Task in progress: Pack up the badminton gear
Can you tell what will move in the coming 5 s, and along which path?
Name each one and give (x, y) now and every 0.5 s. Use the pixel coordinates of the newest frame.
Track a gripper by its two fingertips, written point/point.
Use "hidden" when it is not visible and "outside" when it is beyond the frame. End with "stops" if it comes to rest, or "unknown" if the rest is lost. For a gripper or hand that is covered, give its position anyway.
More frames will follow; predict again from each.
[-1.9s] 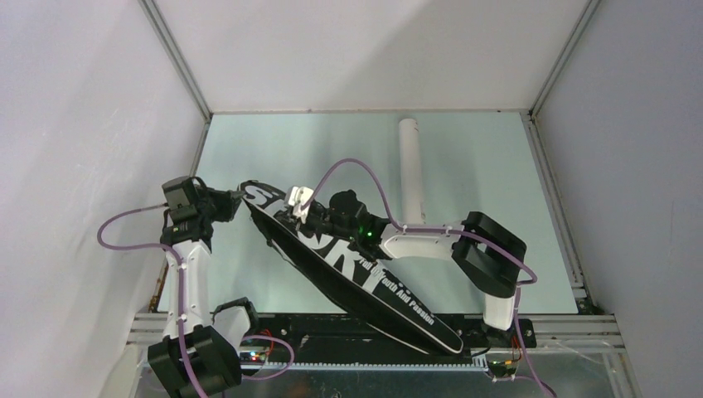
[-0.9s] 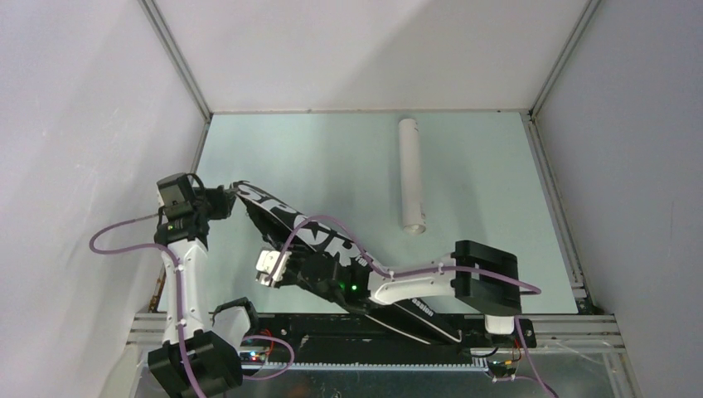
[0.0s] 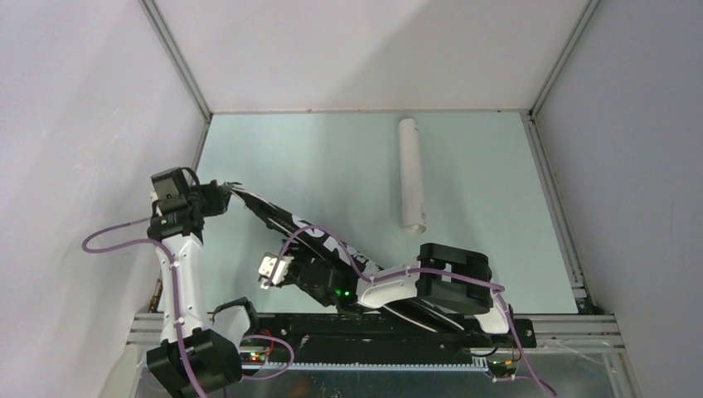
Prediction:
robot's right gripper: (275, 255)/(282, 240) (280, 241)/(287, 228) (259, 222)/(264, 210) (249, 217)/(253, 207) (254, 204)/(254, 204) (270, 210)/(270, 210) (263, 217)/(264, 213) (249, 219)/(252, 210) (251, 207)/(251, 207) (257, 213)/(257, 213) (264, 222)/(264, 222)

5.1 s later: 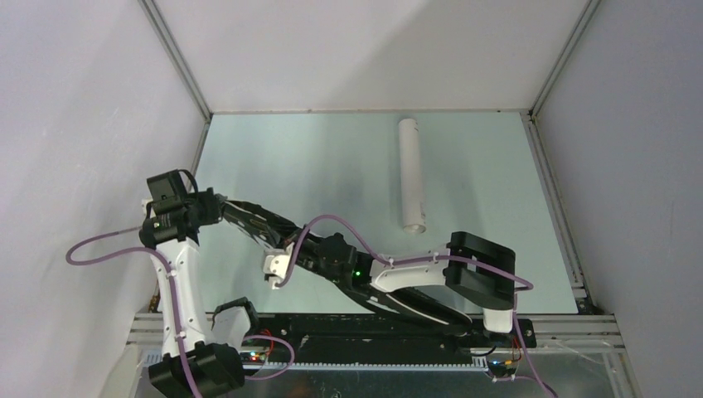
black racket bag: (335, 265) (321, 262) (303, 252) (292, 243) (284, 232) (279, 224) (280, 219) (283, 217) stops
robot's left gripper: (223, 199)/(223, 199) (212, 192)/(212, 192) (202, 181)/(202, 181) (202, 172)/(202, 172) (194, 157)/(194, 157) (189, 142)/(189, 142) (196, 132)/(196, 132) (207, 126)/(207, 126) stops
robot's right gripper: (266, 225)/(266, 225) (289, 241)/(289, 241) (315, 261)/(315, 261) (354, 277)/(354, 277) (383, 289)/(383, 289) (389, 297)/(389, 297) (381, 285)/(382, 281) (367, 270)/(378, 257) (355, 278)/(365, 263) (353, 284)/(360, 272) (358, 282)/(360, 280)

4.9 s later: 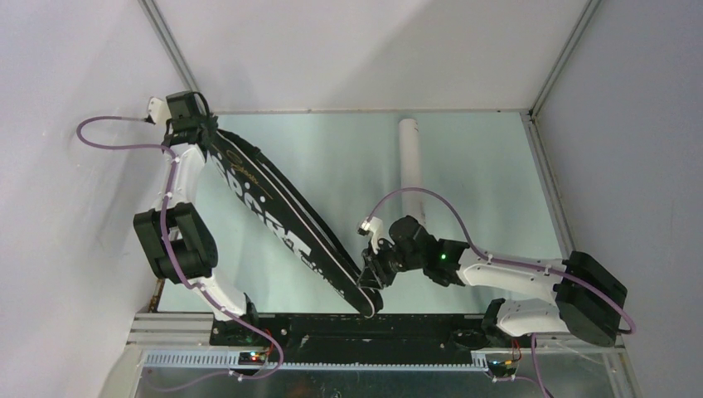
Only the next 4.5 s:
black racket bag: (285, 217) (288, 217) (289, 217) (290, 217) (290, 217) (290, 200) (306, 204) stops
robot's left gripper: (212, 124)/(212, 124) (215, 125)/(215, 125) (215, 125)/(215, 125) (216, 125)/(216, 125) (218, 124)/(218, 124) (222, 115)/(224, 111) (231, 106)/(246, 85) (276, 147)/(302, 143) (277, 179)/(302, 186) (281, 183)/(305, 190)
robot's right gripper: (357, 283)/(359, 279) (366, 281)/(366, 280) (366, 279)/(366, 279) (373, 281)/(373, 281) (386, 311)/(386, 311) (390, 293)/(394, 291) (389, 275)/(414, 264) (416, 246)/(448, 238) (440, 235)/(472, 229) (446, 229)/(478, 224)

